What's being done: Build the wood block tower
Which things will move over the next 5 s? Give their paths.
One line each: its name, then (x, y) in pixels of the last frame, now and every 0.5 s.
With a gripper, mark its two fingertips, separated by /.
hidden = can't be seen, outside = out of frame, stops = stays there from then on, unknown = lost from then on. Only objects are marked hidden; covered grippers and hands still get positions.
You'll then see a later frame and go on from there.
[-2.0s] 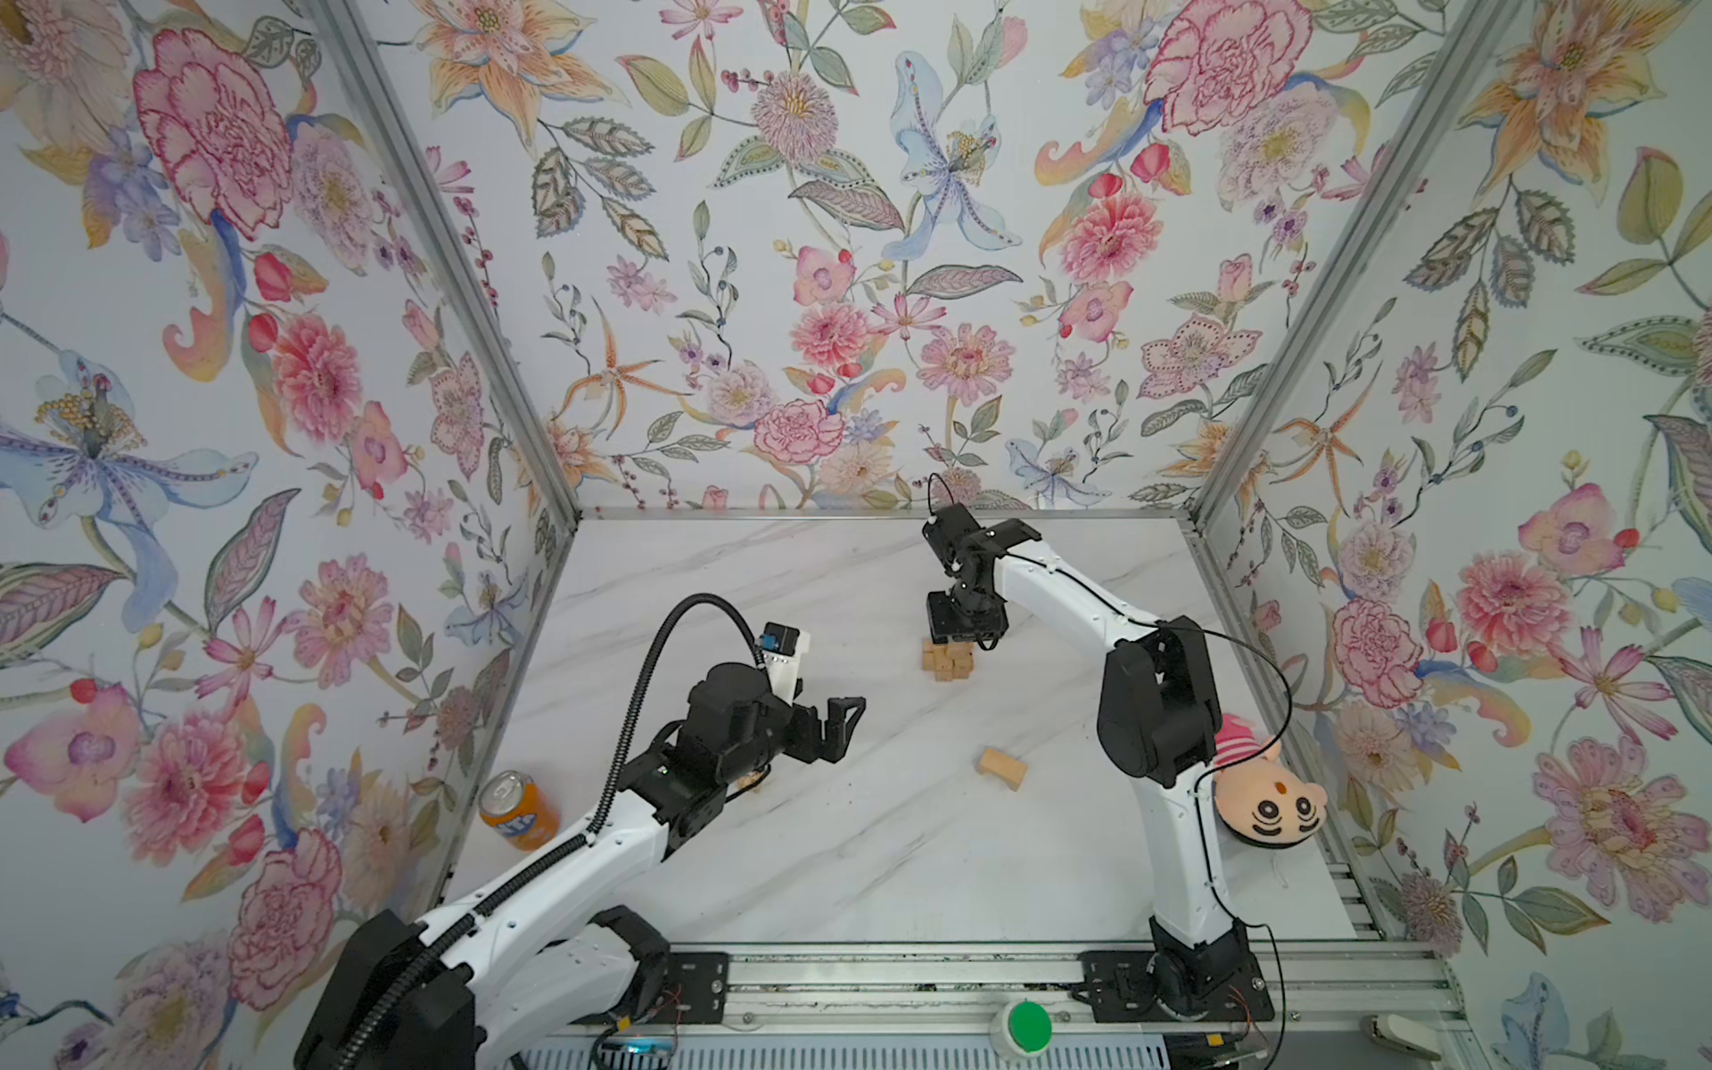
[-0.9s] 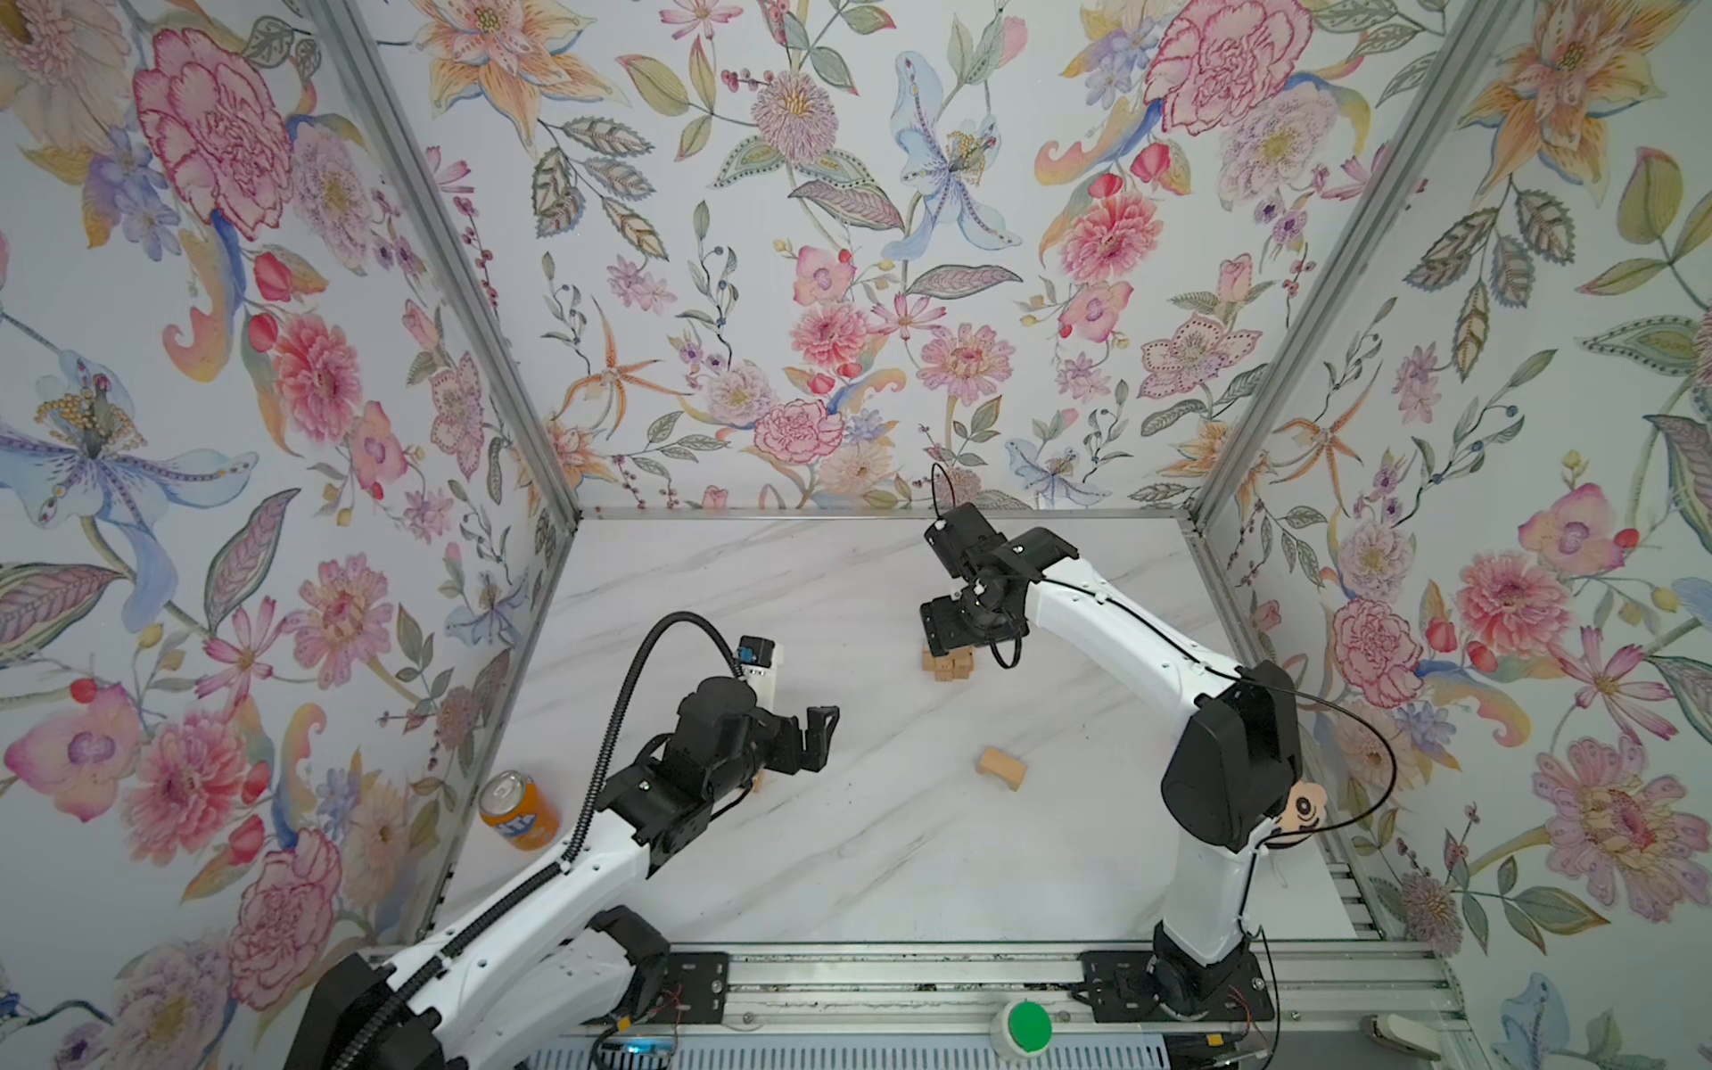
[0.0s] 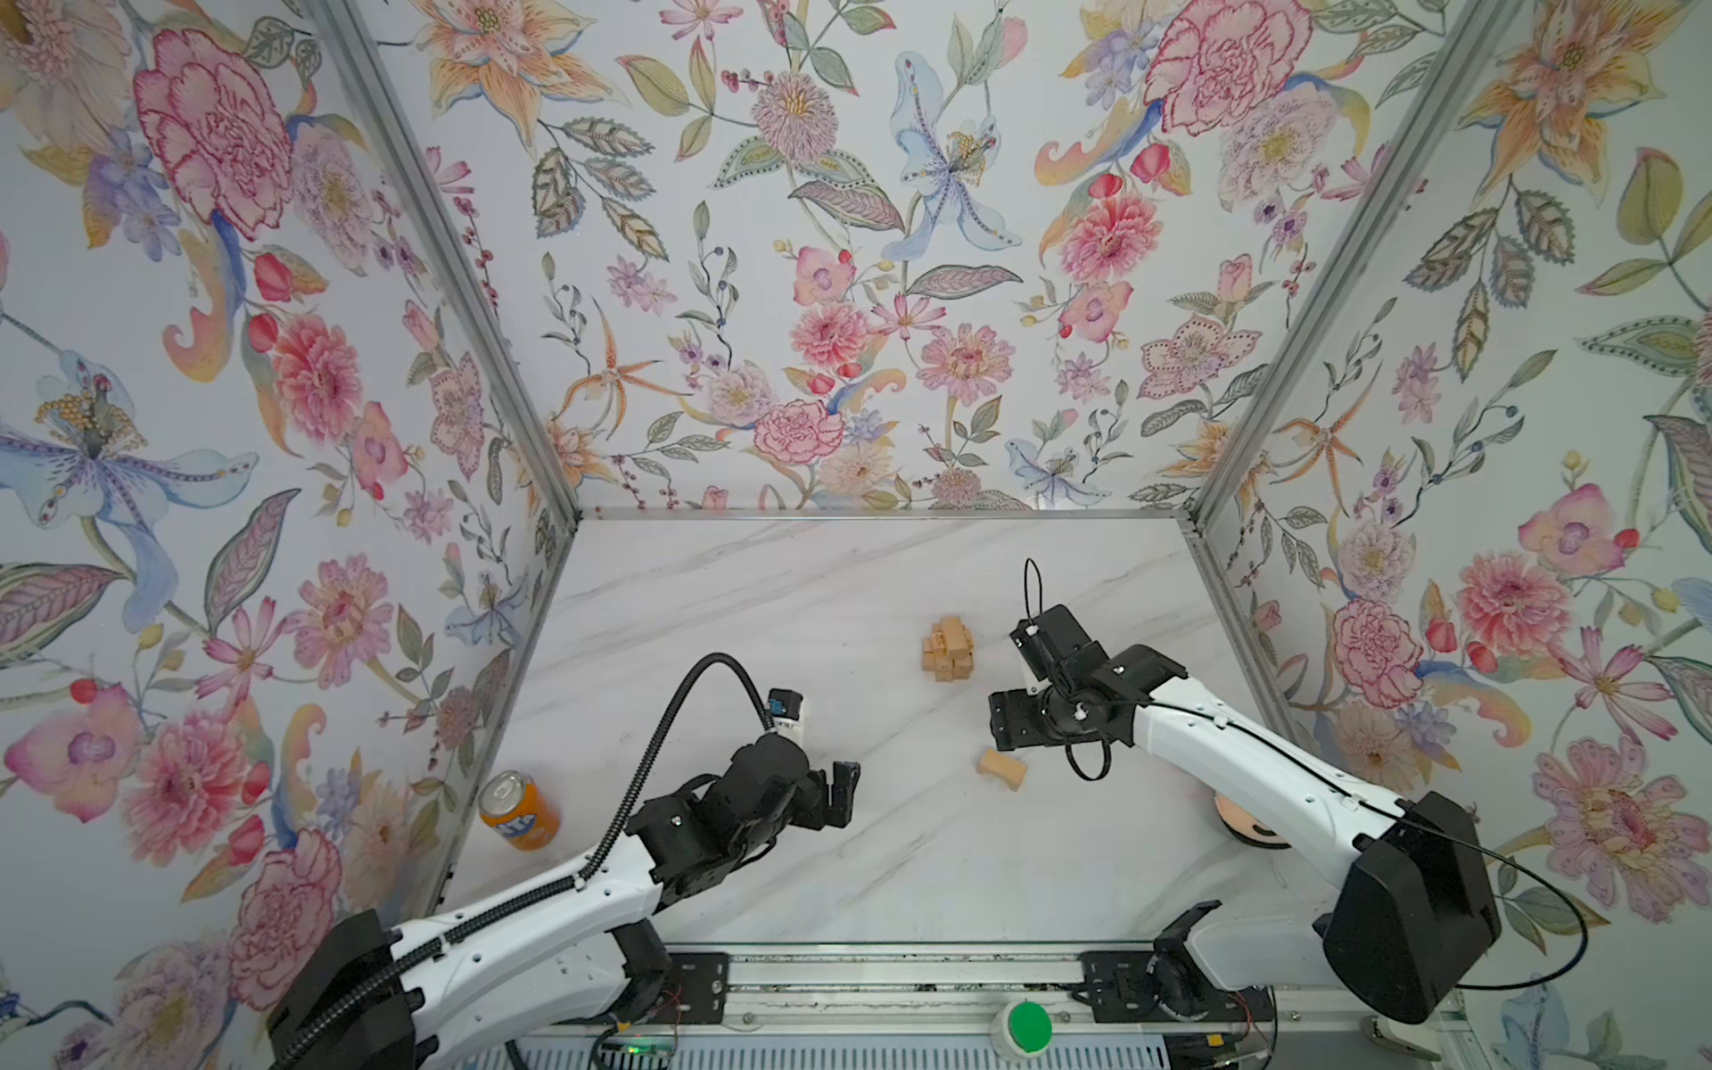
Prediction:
left gripper: (859, 768)/(843, 765) (846, 755)/(832, 752) (821, 728)/(808, 725) (801, 734)/(784, 732) (786, 747)/(765, 744) (786, 749)/(762, 746) (786, 753)/(762, 750) (782, 756)/(756, 754) (781, 755)/(756, 752) (798, 750)/(774, 747) (828, 749)/(804, 746)
right gripper: (998, 746)/(1022, 744) (989, 731)/(1013, 729) (955, 670)/(979, 667) (950, 665)/(972, 661) (957, 677)/(978, 671) (976, 696)/(999, 690) (989, 732)/(1013, 726) (994, 739)/(1017, 736) stops

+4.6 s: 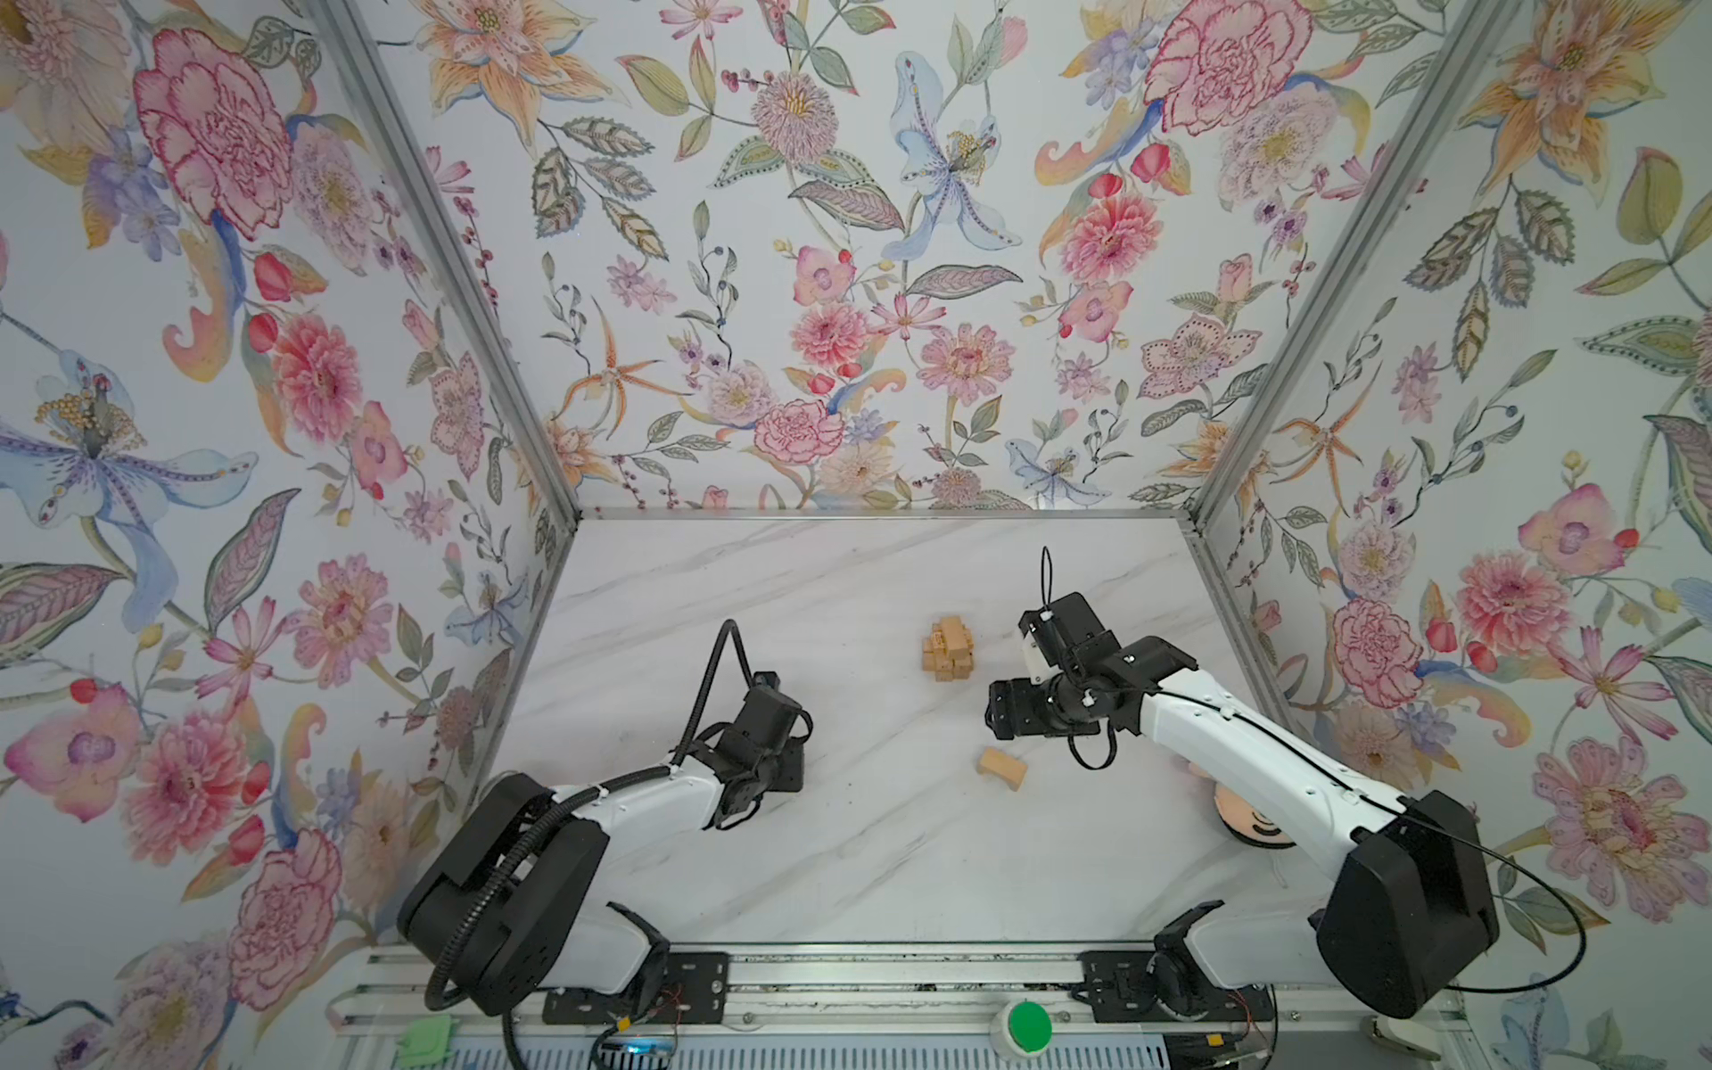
left gripper: (803, 749)/(778, 746) (835, 749)/(810, 746) (848, 729)/(819, 724) (784, 736)/(761, 732) (759, 760)/(738, 759) (757, 766)/(736, 766) (757, 767)/(736, 767) (757, 766)/(736, 768) (764, 762)/(741, 765) (771, 755)/(748, 758) (776, 734)/(754, 736)
right gripper: (995, 738)/(1019, 733) (1006, 736)/(1027, 733) (1006, 738)/(1027, 735) (942, 749)/(969, 746) (857, 769)/(893, 764) (829, 772)/(868, 767) (815, 771)/(856, 766) (807, 770)/(845, 765) (812, 765)/(847, 760) (824, 750)/(858, 745) (862, 700)/(895, 696)

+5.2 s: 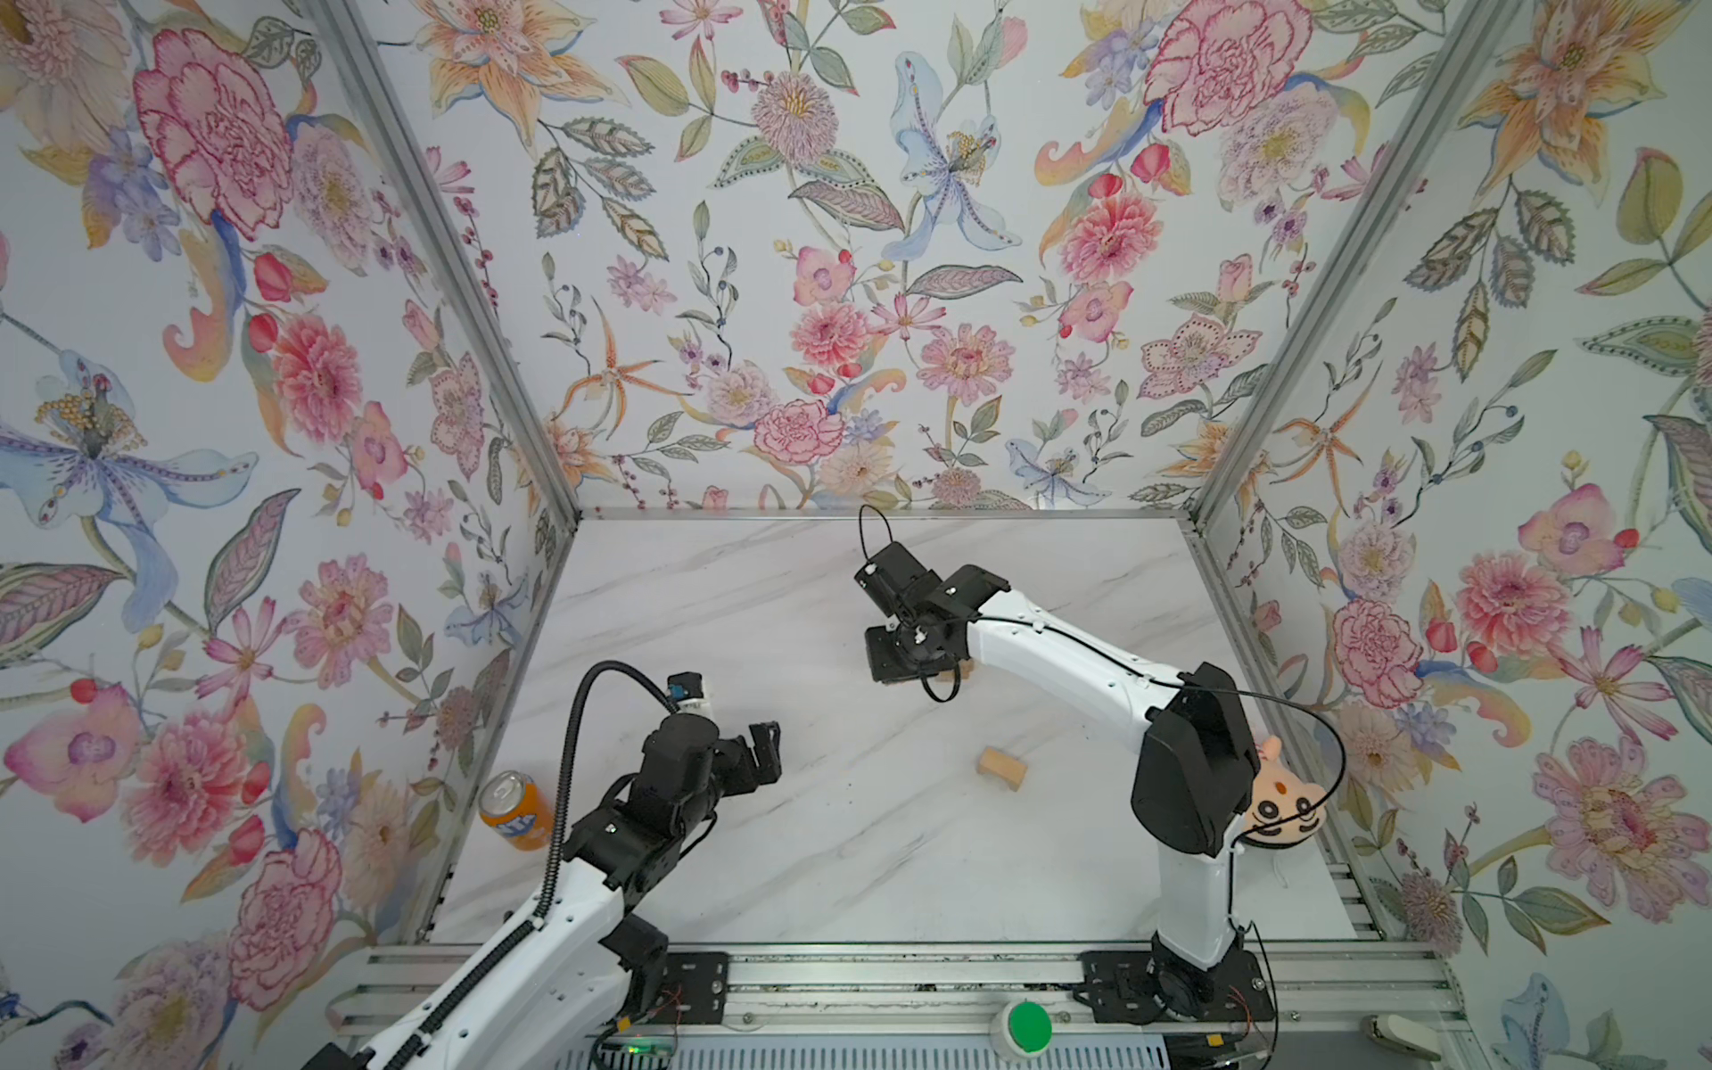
left gripper: (778, 725)/(757, 728) (805, 701)/(786, 701) (816, 687)/(797, 685) stops
right gripper: (877, 679)/(909, 677) (947, 637)/(974, 634) (950, 631)/(976, 631) (944, 634)/(971, 631) (942, 634)/(968, 631) (939, 634)/(966, 631) (936, 634)/(966, 631) stops

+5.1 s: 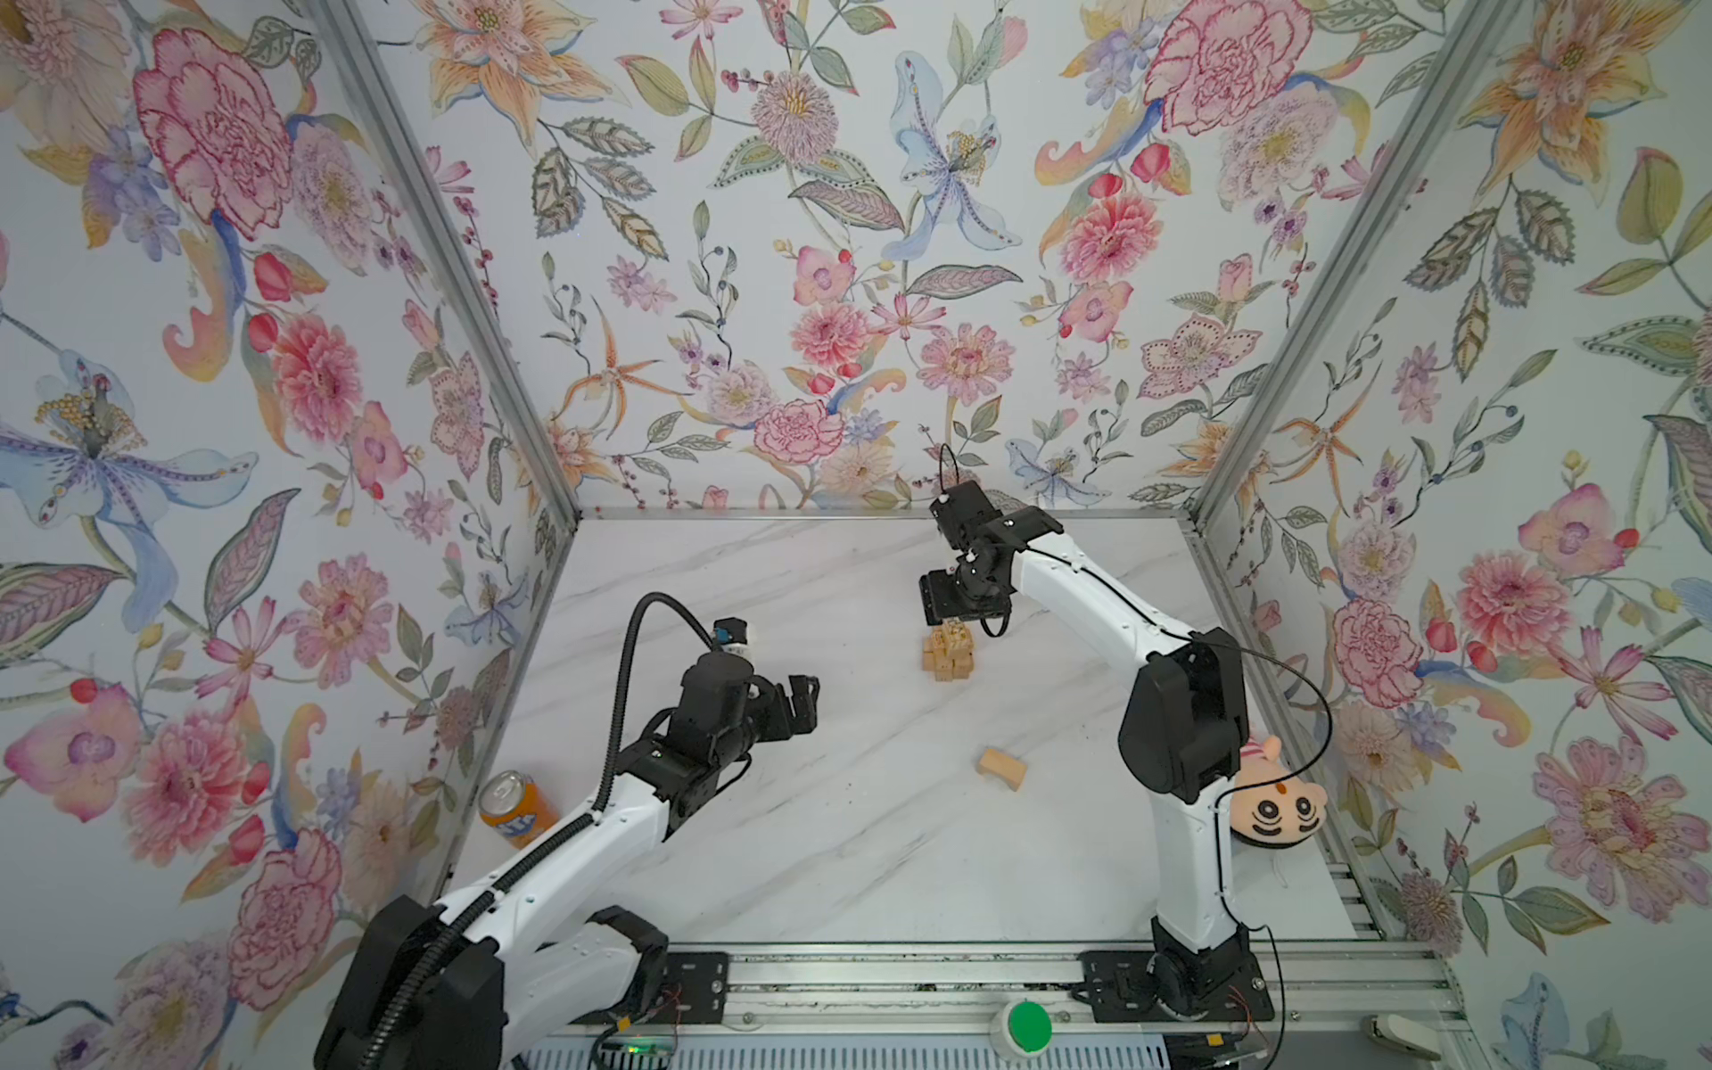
left gripper: (819, 679)/(800, 677) (850, 734)/(830, 731) (882, 789)/(861, 786) (907, 820)/(885, 818) (909, 821)/(890, 821) (913, 819)/(893, 819) (913, 817)/(893, 817) (912, 816)/(893, 816) (918, 790)/(899, 791) (928, 748)/(909, 750) (935, 716)/(916, 717)
right gripper: (928, 621)/(974, 618) (954, 681)/(994, 682) (979, 742)/(1015, 747) (979, 761)/(1020, 772) (970, 762)/(1019, 777) (967, 761)/(1019, 780) (967, 760)/(1018, 779) (967, 755)/(1013, 770) (969, 720)/(1009, 730) (973, 668)/(1005, 672) (978, 622)/(1004, 623)

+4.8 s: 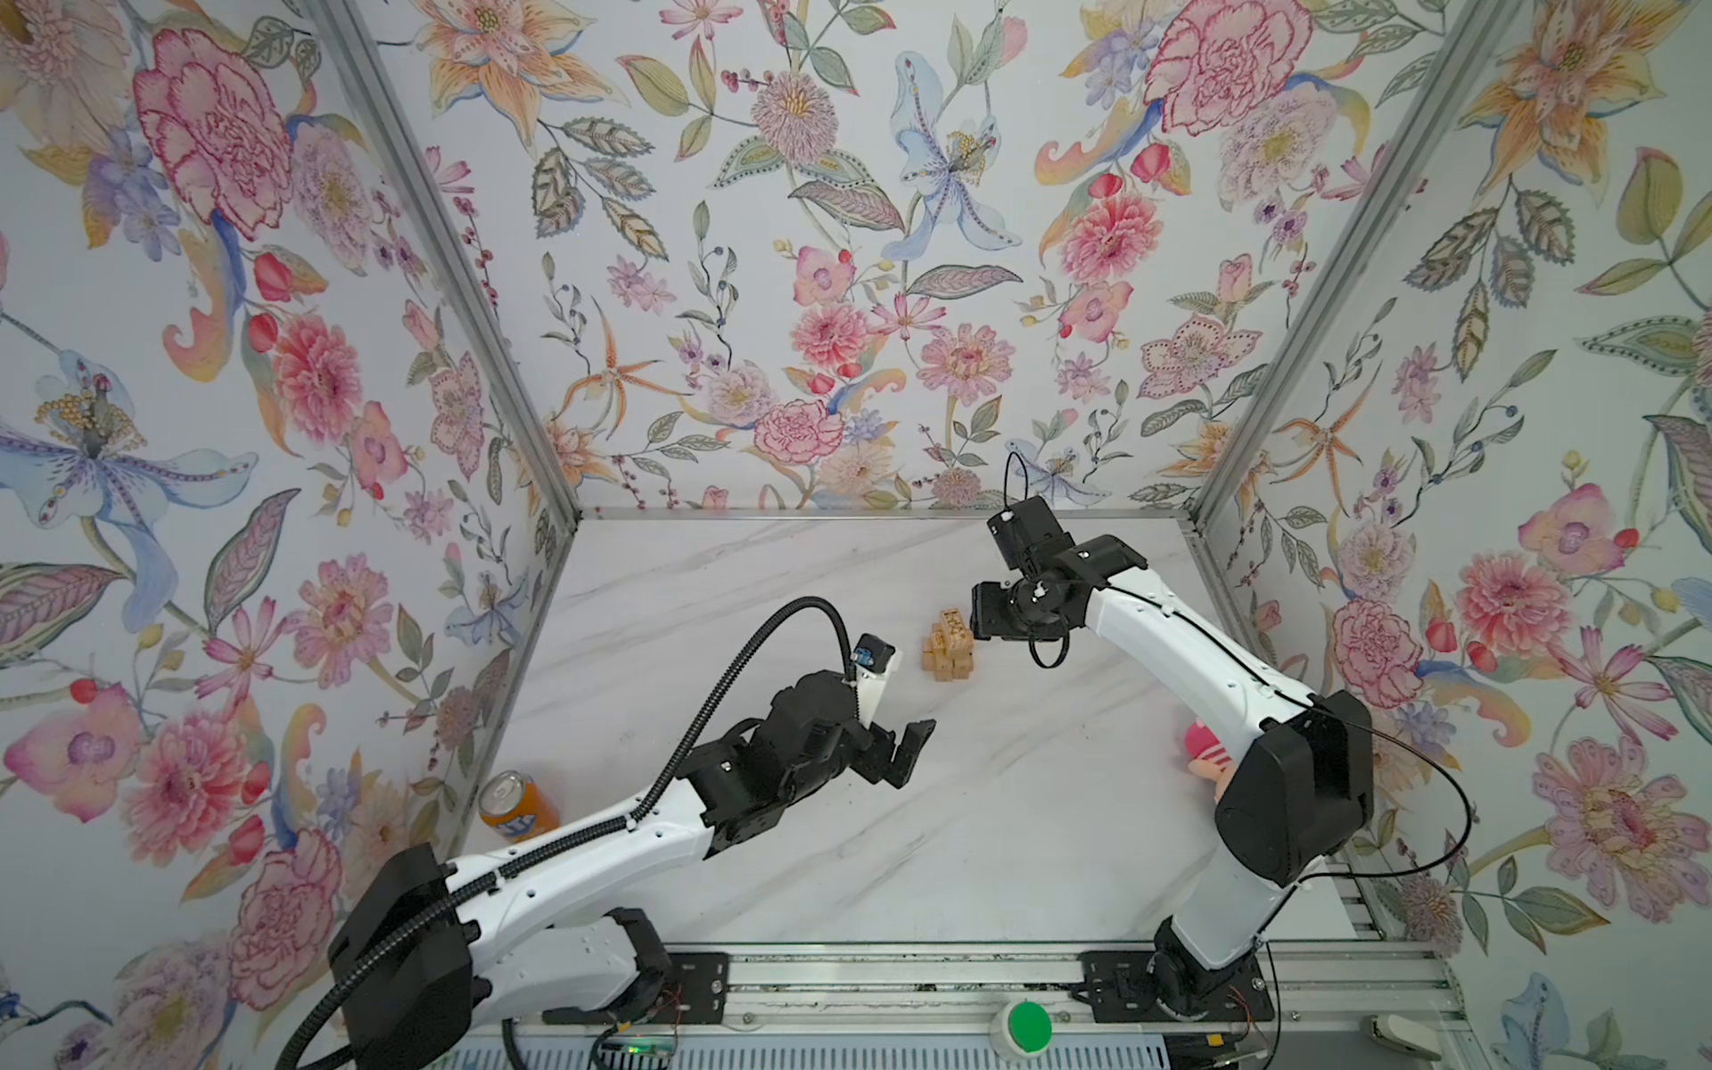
left gripper: (934, 722)/(915, 725) (935, 706)/(917, 706) (931, 694)/(912, 691) (918, 687)/(899, 687) (906, 687)/(887, 687) (904, 688)/(885, 688) (901, 691)/(882, 691) (898, 693)/(880, 693) (893, 693)/(877, 693) stops
right gripper: (976, 637)/(1003, 637) (978, 605)/(1005, 607) (974, 595)/(1001, 595) (962, 591)/(990, 593) (946, 598)/(975, 598) (939, 610)/(971, 609) (939, 621)/(971, 618) stops

